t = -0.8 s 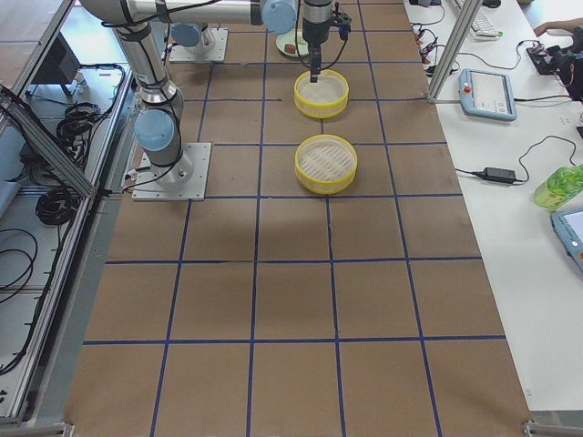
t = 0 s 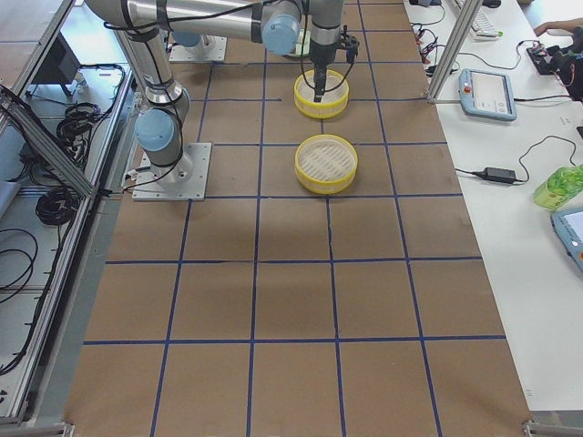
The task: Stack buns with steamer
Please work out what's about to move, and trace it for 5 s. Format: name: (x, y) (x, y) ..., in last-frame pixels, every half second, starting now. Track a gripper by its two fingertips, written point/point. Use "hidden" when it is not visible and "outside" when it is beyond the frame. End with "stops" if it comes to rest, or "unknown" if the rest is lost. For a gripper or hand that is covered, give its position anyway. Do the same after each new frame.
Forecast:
yellow steamer basket: (325, 164) (325, 164) (325, 164) (327, 164) (331, 165) (331, 153) (330, 141) (330, 129) (330, 110) (329, 93) (326, 82)
right gripper: (317, 102)/(318, 96) (327, 140)/(328, 134) (337, 178)/(337, 171) (341, 193)/(341, 186) (340, 190)/(341, 185) (338, 177)/(339, 173) (337, 165)/(338, 160) (335, 152)/(336, 148) (335, 133)/(336, 129) (333, 115)/(334, 111) (329, 103)/(330, 99)
left gripper: outside outside (299, 28)/(300, 24) (300, 32)/(301, 28) (303, 40)/(304, 35) (309, 46)/(309, 41) (314, 51)/(315, 47) (320, 57)/(321, 53) (321, 57)/(322, 52) (319, 53)/(319, 48) (311, 45)/(312, 40)

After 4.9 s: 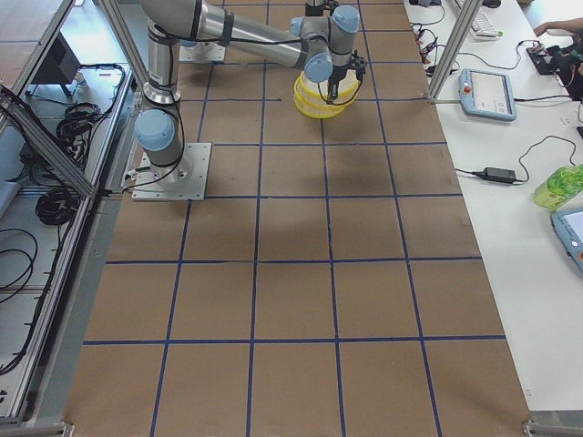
right gripper: (330, 103)/(331, 99) (327, 102)/(328, 98) (325, 100)/(326, 97) (324, 100)/(324, 96) (324, 101)/(325, 96) (324, 98)/(325, 92) (324, 93)/(325, 87) (322, 88)/(323, 83) stops
left gripper: (312, 45)/(313, 40) (308, 45)/(309, 41) (303, 46)/(304, 41) (303, 46)/(304, 41) (314, 44)/(314, 40) (321, 51)/(322, 46) (327, 61)/(328, 56) (329, 64)/(330, 59) (327, 59)/(328, 54) stops

